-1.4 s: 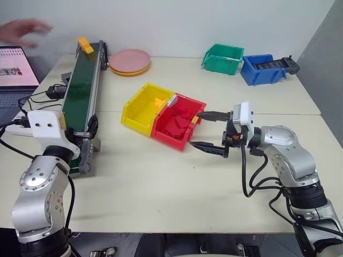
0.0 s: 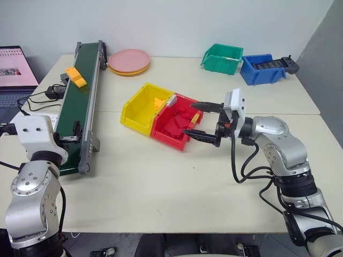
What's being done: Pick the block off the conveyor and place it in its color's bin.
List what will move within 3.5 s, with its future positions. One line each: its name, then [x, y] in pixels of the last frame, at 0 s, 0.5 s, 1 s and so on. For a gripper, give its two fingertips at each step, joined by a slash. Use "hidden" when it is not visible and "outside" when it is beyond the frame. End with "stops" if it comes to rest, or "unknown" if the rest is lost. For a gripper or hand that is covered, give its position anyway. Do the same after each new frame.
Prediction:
yellow-orange toy block: [76, 77] [72, 93] [66, 111] [60, 131] [68, 114] [115, 93] [136, 89] [146, 107]
left gripper: [42, 121]/[78, 121] [43, 121]/[78, 121] [44, 122]/[79, 121] [49, 124]/[78, 124] [65, 108]/[84, 108] [115, 88]/[131, 91] [136, 85]/[152, 89] [134, 86]/[159, 94]
right gripper: [190, 105]/[183, 131] [191, 108]/[184, 135] [191, 110]/[184, 138] [190, 112]/[185, 140] [194, 110]/[188, 138] [204, 111]/[195, 139] [207, 111]/[198, 141] [210, 109]/[200, 139]

